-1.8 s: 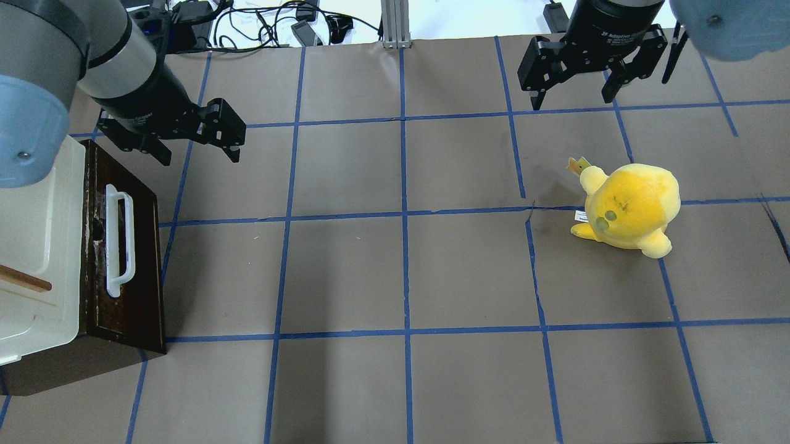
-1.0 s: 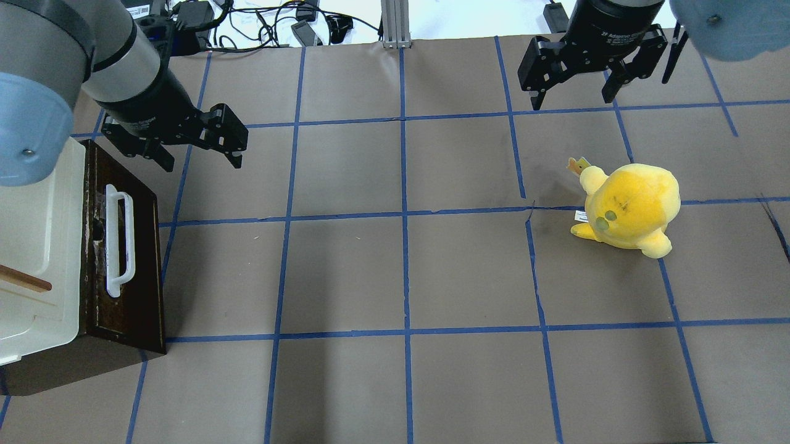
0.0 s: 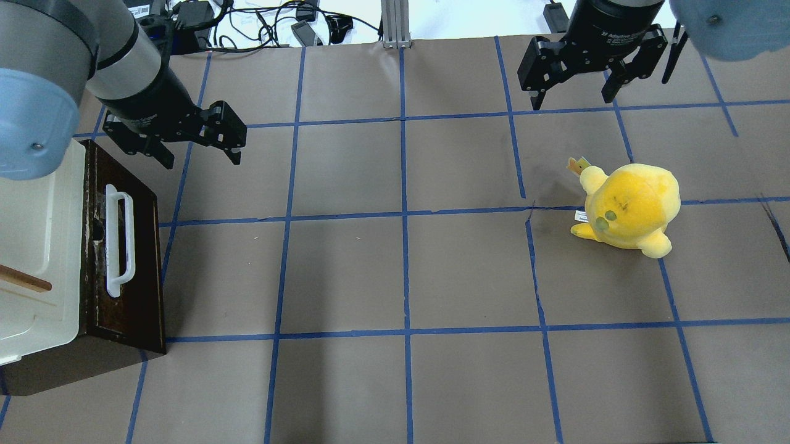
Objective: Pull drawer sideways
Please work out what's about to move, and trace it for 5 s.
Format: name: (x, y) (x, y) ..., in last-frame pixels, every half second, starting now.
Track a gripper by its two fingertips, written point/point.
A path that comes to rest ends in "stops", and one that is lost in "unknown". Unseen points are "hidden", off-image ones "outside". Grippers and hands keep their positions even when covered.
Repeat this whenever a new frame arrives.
robot's left gripper: (177, 164)/(238, 159) (187, 164)/(247, 160) (177, 167)/(238, 167) (173, 180)/(231, 181) (160, 185)/(214, 191) (150, 194)/(203, 200) (138, 211)/(190, 211) (123, 219)/(173, 216) (126, 234)/(169, 231) (123, 239)/(166, 238) (117, 243)/(161, 242)

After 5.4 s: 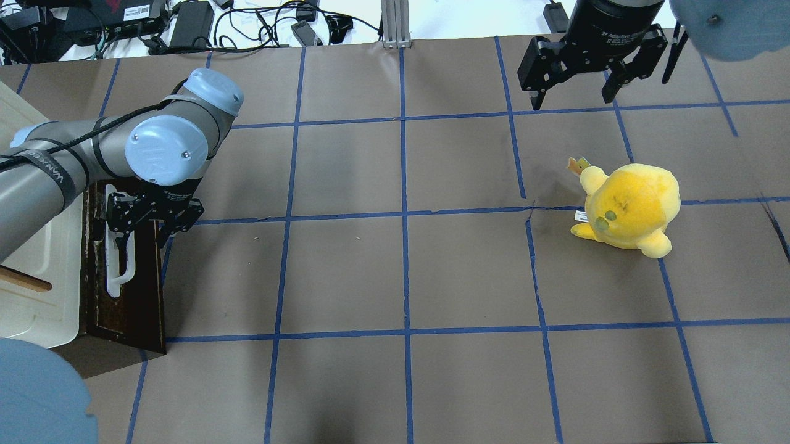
wooden drawer with white handle: (106, 244) (106, 244) (106, 244) (107, 244) (108, 244) (108, 244) (110, 244) (115, 242) (118, 242) (121, 243) (125, 243)
robot's left gripper: (120, 245)/(159, 244) (122, 245)/(154, 244) (123, 244)/(149, 244) (125, 244)/(144, 244) (126, 243)/(141, 243) (126, 241)/(137, 241) (129, 241)/(140, 241) (138, 234)/(148, 234) (143, 233)/(153, 233) (147, 233)/(157, 233) (159, 231)/(169, 231)

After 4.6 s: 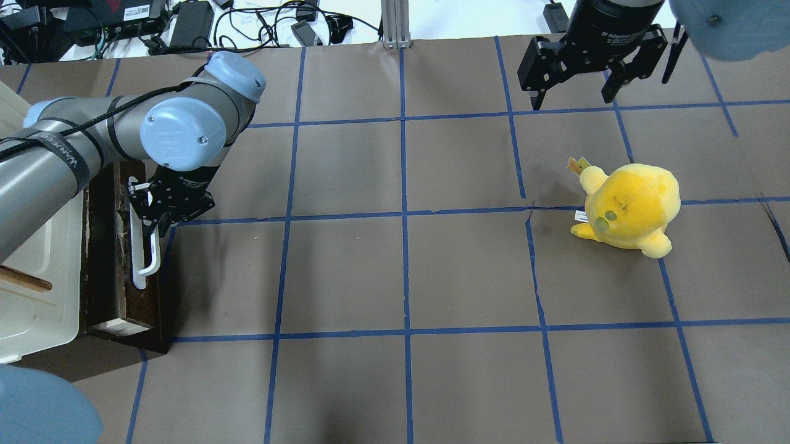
wooden drawer with white handle: (121, 243) (126, 243) (131, 242) (136, 242) (139, 241) (142, 241) (146, 240) (150, 238) stops
robot's left gripper: (149, 233)/(159, 233) (160, 231)/(170, 231) (170, 228)/(180, 228) (178, 228)/(188, 228) (184, 225)/(193, 225) (192, 224)/(201, 224) (202, 223)/(212, 223) (212, 220)/(220, 220) (214, 220)/(224, 220) (201, 210)/(246, 211) (209, 172)/(267, 166)

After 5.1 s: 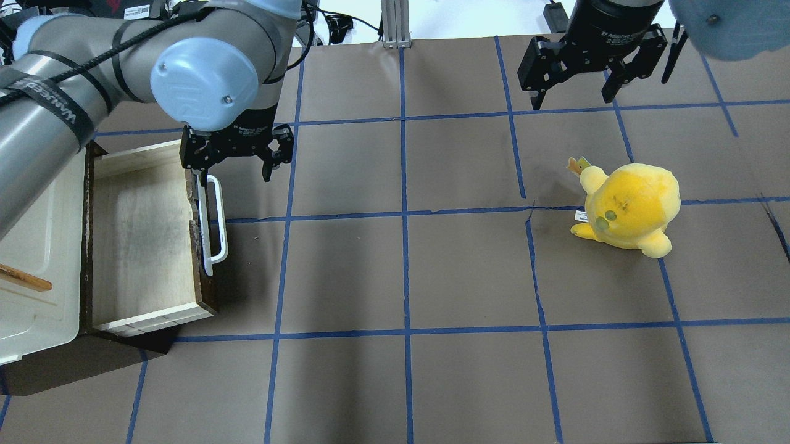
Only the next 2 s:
robot's left gripper: (211, 162)/(270, 154) (199, 126)/(261, 119) (186, 121)/(248, 110) (178, 121)/(240, 119) (179, 131)/(240, 130)

